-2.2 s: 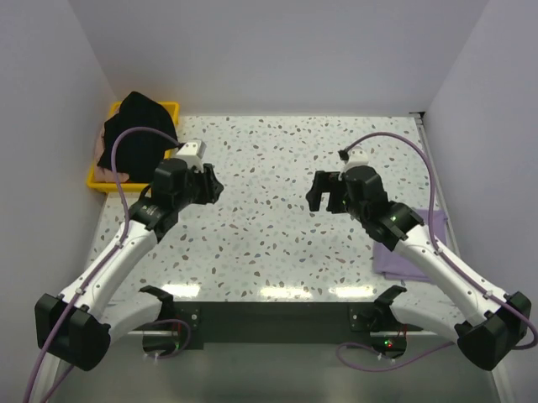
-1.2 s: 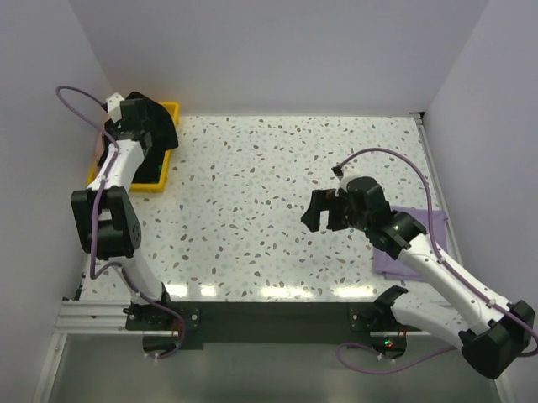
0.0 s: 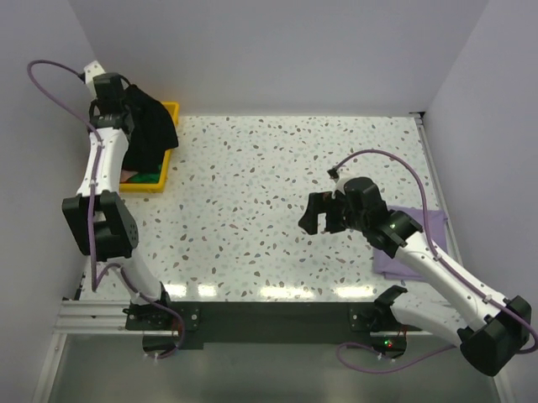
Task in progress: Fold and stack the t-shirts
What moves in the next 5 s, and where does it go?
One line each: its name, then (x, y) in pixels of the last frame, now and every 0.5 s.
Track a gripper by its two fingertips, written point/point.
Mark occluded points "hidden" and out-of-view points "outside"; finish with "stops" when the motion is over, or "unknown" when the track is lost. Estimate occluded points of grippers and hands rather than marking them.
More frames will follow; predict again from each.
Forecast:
black t-shirt: (143, 130) (185, 128) (238, 130) (261, 143) (223, 121) (214, 130) (237, 178) (234, 178) (236, 179) (249, 183) (262, 186)
robot's left gripper: (125, 111)/(125, 111) (165, 56)/(165, 56) (219, 59)/(219, 59) (238, 95)/(239, 95) (177, 35)/(177, 35) (291, 134)/(298, 134) (263, 154)/(274, 151) (192, 181)/(203, 176) (191, 184)/(202, 179) (196, 205)/(205, 200) (189, 209)/(199, 201)
robot's right gripper: (299, 223)/(324, 218) (298, 220)/(323, 215) (297, 213)/(323, 208) (293, 207)/(318, 204) (290, 207)/(314, 204) (299, 205)/(326, 204) (295, 214)/(319, 216) (243, 208)/(265, 206) (260, 205)/(264, 204) (330, 196)/(331, 196) (335, 203)/(337, 204)

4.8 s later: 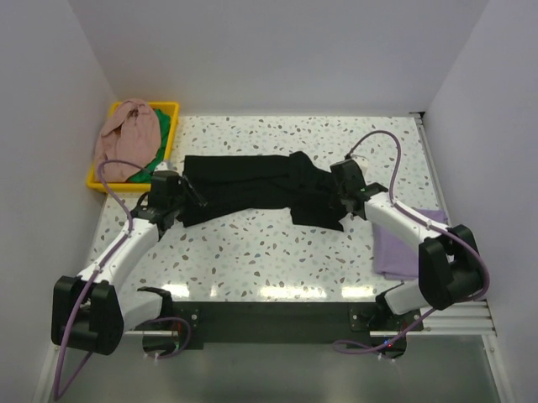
black t-shirt: (262, 186) (262, 186) (262, 186) (263, 186) (263, 186) (268, 185) (271, 177) (271, 170) (275, 158) (278, 146) (281, 154)
robot's left gripper: (195, 208)/(205, 201) (174, 216)/(184, 206) (174, 220)/(182, 210) (176, 211)/(176, 211) (173, 198)/(173, 198) (163, 166)/(163, 166) (136, 134)/(136, 134) (164, 83)/(164, 83) (152, 1)/(152, 1) (170, 99)/(170, 99) (186, 207)/(191, 200)
robot's right gripper: (336, 203)/(337, 203) (332, 204)/(333, 205) (326, 207)/(328, 208) (326, 207)/(328, 207) (329, 204)/(331, 204) (347, 181)/(347, 181) (389, 155)/(390, 155) (355, 100)/(355, 100) (369, 23)/(369, 23) (359, 115)/(359, 116) (340, 208)/(359, 216)

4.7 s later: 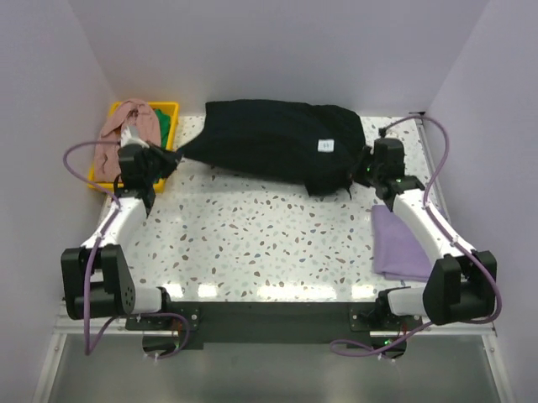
black t-shirt: (279, 142) (281, 160) (282, 168) (282, 168) (282, 168) (280, 174) (277, 182) (272, 183) (269, 176) (269, 172) (270, 171)
robot's left gripper: (181, 154)/(181, 154) (180, 207)/(187, 199) (179, 222)/(185, 212) (184, 214)/(185, 212) (184, 211)/(184, 211) (176, 211)/(176, 211) (157, 215)/(157, 215) (164, 204)/(164, 204) (169, 189)/(169, 189) (173, 181)/(173, 181) (174, 178)/(174, 178)
robot's right gripper: (348, 170)/(352, 172) (343, 218)/(362, 226) (344, 227)/(362, 237) (344, 230)/(361, 240) (341, 230)/(351, 235) (345, 233)/(345, 233) (347, 245)/(348, 245) (343, 234)/(343, 234) (332, 194)/(332, 194) (332, 179)/(333, 179) (340, 183)/(340, 183)

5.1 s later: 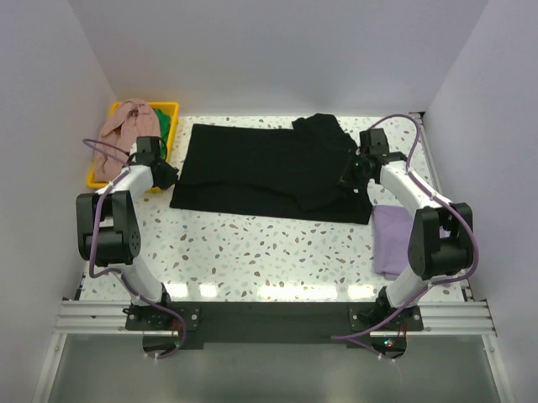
robot's left gripper: (176, 180)/(176, 180) (177, 172)/(177, 172) (179, 174)/(179, 174) (179, 173)/(181, 171) (177, 173)/(183, 167) (181, 171)/(189, 163) (196, 177)/(205, 171) (197, 182)/(207, 176) stops
robot's right gripper: (339, 184)/(339, 184) (342, 189)/(342, 189) (343, 189)/(343, 189) (339, 181)/(339, 181) (338, 174)/(341, 176) (336, 180)/(348, 187) (318, 206)/(329, 207) (314, 200)/(325, 200) (304, 180)/(315, 181) (311, 177)/(325, 177) (319, 201)/(336, 201)

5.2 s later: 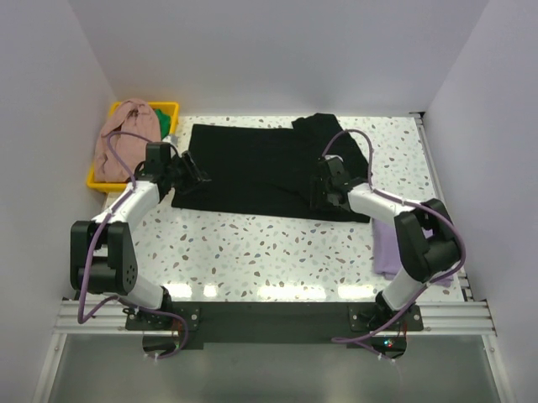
robot's left gripper: (200, 184)/(209, 178) (200, 184)/(210, 179) (200, 184)/(210, 178) (201, 184)/(210, 178) (242, 181)/(253, 178) (283, 187)/(296, 186) (292, 184)/(304, 183) (292, 181)/(304, 180) (288, 181)/(295, 180) (291, 181)/(293, 181) (298, 178)/(301, 178)
robot's right gripper: (313, 205)/(329, 205) (307, 201)/(322, 202) (303, 187)/(317, 187) (295, 168)/(309, 168) (341, 177)/(353, 182) (339, 181)/(349, 187) (333, 182)/(341, 188) (331, 171)/(332, 172) (324, 162)/(330, 169) (327, 150)/(334, 159) (334, 158)/(341, 164)

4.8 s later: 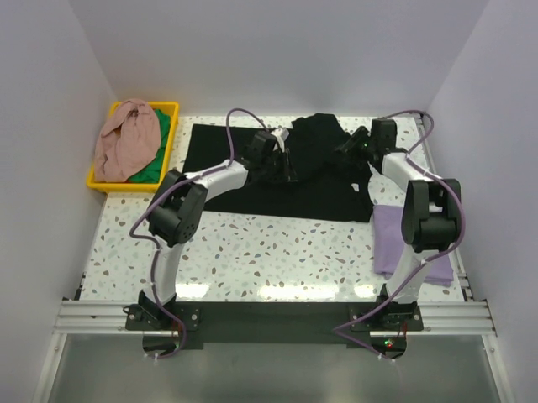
black t-shirt: (271, 170) (271, 170) (271, 170) (271, 170) (271, 170) (270, 175) (270, 186) (269, 197) (269, 204) stops
robot's left gripper: (295, 179)/(297, 179) (306, 179)/(309, 179) (296, 174)/(299, 174) (288, 169)/(294, 168) (235, 161)/(243, 157) (200, 193)/(207, 187) (195, 211)/(202, 203) (188, 235)/(196, 226) (178, 178)/(192, 167) (185, 155)/(195, 150) (184, 155)/(194, 151)
robot's right gripper: (336, 150)/(343, 159) (324, 170)/(328, 173) (327, 161)/(332, 164) (334, 163)/(340, 166) (338, 161)/(346, 165) (328, 186)/(342, 192) (328, 199)/(344, 205) (329, 224)/(344, 232) (331, 171)/(348, 178) (324, 143)/(340, 147) (323, 140)/(339, 144)

